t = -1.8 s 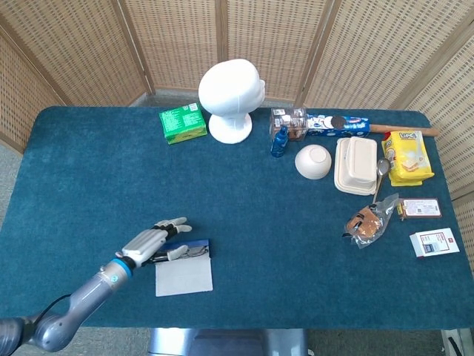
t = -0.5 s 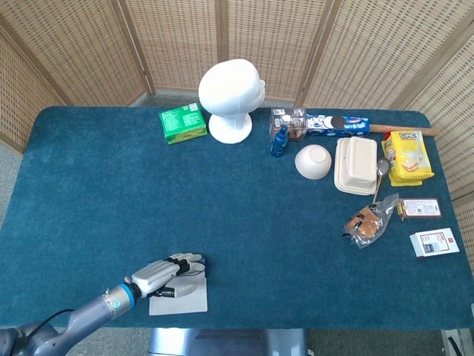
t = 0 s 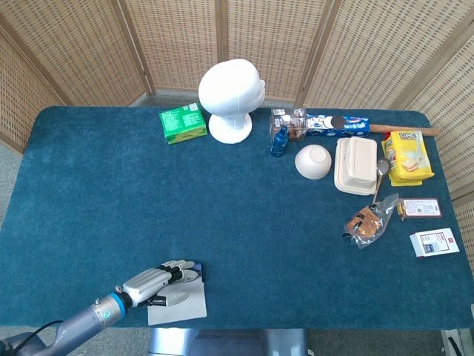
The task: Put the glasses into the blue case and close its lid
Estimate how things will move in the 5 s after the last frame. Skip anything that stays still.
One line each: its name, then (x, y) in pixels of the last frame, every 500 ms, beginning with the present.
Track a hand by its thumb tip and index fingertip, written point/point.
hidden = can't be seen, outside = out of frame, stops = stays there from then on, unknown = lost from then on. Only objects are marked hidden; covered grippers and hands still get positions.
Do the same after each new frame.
blue glasses case: (176, 294) (176, 297) (175, 303) (173, 307) stops
thin dark-framed glasses: (176, 279) (179, 281) (179, 289) (176, 293) stops
left robot hand: (187, 295)/(197, 275) (190, 298)/(201, 278) (191, 306)/(202, 286) (187, 309)/(197, 288) (183, 304)/(193, 278) (166, 302)/(175, 264) (135, 318)/(150, 283) (116, 344)/(140, 307) (115, 355)/(141, 317) (121, 355)/(149, 318) (130, 355)/(159, 315)
right robot hand: outside outside outside outside outside (452, 294)/(471, 247) (431, 287)/(455, 240) (426, 287)/(450, 239) (429, 290)/(454, 242) (435, 291)/(462, 244) (440, 291)/(469, 244)

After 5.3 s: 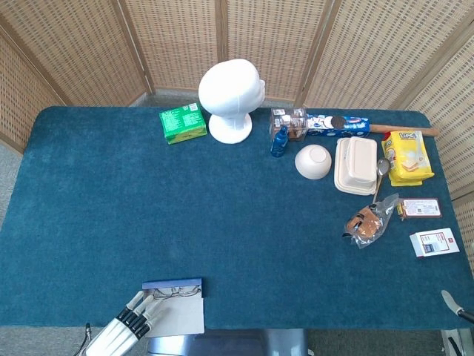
blue glasses case: (173, 307) (173, 307) (174, 307) (174, 305) (175, 302) (176, 297) (182, 294) (183, 290) (182, 290) (179, 289) (177, 286)
thin dark-framed glasses: (176, 293) (176, 293) (176, 292) (177, 290) (179, 289) (182, 287) (186, 284) (187, 283) (187, 281) (184, 281) (182, 280)
left robot hand: (136, 355)/(166, 311) (144, 351)/(173, 310) (149, 346)/(172, 304) (150, 339)/(166, 301) (150, 330)/(164, 298) (150, 320)/(162, 294) (156, 317)/(163, 295) (158, 313)/(162, 292) (156, 311)/(159, 292) (152, 307)/(154, 291) (149, 300)/(151, 291)
right robot hand: (444, 291)/(473, 245) (450, 295)/(473, 248) (455, 299)/(473, 252) (455, 302)/(473, 255) (457, 304)/(473, 257) (460, 306)/(473, 259) (464, 309)/(473, 262) stops

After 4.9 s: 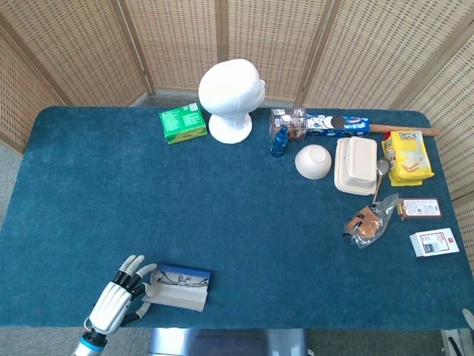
blue glasses case: (177, 287) (178, 283) (178, 279) (177, 274) (176, 270) stops
left robot hand: (149, 303)/(151, 293) (150, 291)/(153, 282) (151, 280)/(154, 272) (151, 271)/(154, 263) (152, 265)/(155, 256) (154, 261)/(155, 244) (154, 259)/(152, 229) (154, 256)/(149, 223) (154, 254)/(149, 220) (147, 265)/(146, 229) (138, 275)/(143, 239)
right robot hand: (464, 310)/(473, 263) (464, 309)/(473, 262) (464, 308)/(473, 261) (465, 308)/(473, 261) (466, 310)/(473, 262) (468, 311)/(473, 263) (469, 311)/(473, 264) (469, 311)/(473, 264) (468, 311)/(473, 264) (463, 309)/(473, 261) (451, 303)/(473, 255)

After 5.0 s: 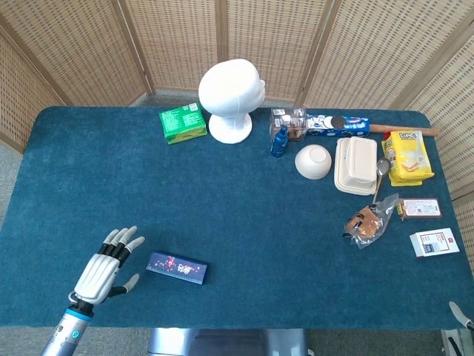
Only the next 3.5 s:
blue glasses case: (176, 268) (176, 268) (178, 267) (181, 260) (181, 243) stops
left robot hand: (138, 275)/(143, 239) (149, 278)/(163, 243) (161, 278)/(178, 246) (173, 270)/(184, 246) (170, 253)/(178, 225) (153, 250)/(162, 208) (62, 271)/(48, 228) (13, 294)/(4, 251)
right robot hand: (451, 303)/(473, 255) (456, 302)/(473, 254) (462, 302)/(473, 255) (470, 304)/(473, 256) (470, 302)/(473, 255) (460, 296)/(473, 248) (421, 271)/(443, 224) (406, 263)/(423, 216)

